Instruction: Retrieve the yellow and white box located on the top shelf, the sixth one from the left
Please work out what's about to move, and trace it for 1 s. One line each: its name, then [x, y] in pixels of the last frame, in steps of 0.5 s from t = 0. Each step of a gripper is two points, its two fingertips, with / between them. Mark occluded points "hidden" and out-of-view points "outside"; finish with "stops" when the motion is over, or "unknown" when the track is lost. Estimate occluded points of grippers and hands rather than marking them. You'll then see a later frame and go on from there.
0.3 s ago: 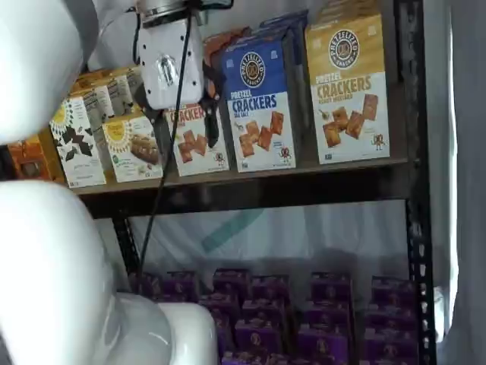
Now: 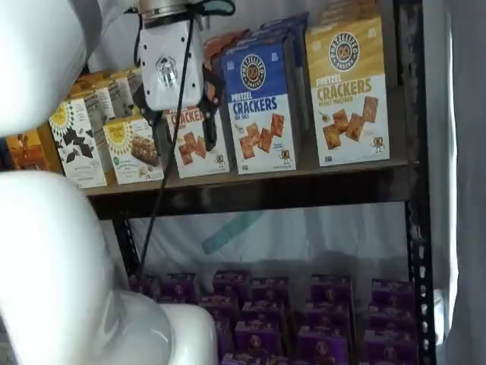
gripper: [165, 149]/[209, 146] [185, 147]/[228, 139] [220, 132]/[263, 123]

